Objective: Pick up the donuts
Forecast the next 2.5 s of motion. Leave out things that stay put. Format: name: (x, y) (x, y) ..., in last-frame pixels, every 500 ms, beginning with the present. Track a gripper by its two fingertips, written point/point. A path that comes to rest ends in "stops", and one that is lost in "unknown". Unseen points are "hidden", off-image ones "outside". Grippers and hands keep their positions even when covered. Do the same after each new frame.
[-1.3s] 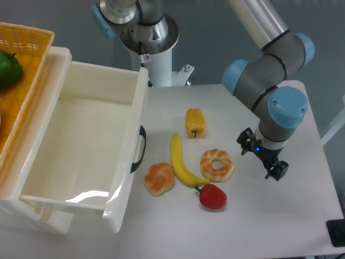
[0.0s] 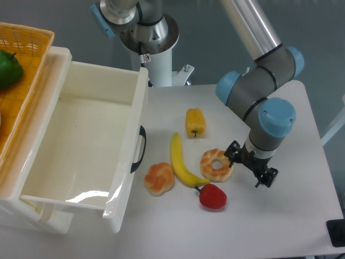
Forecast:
glazed ring donut: (217, 165) (217, 165) (217, 165) (225, 172) (237, 175) (252, 180)
gripper: (258, 183)/(233, 166) (249, 182)/(225, 165) (240, 180)/(221, 166) (238, 176)/(235, 174) (245, 178)/(245, 178) (266, 185)/(266, 185)

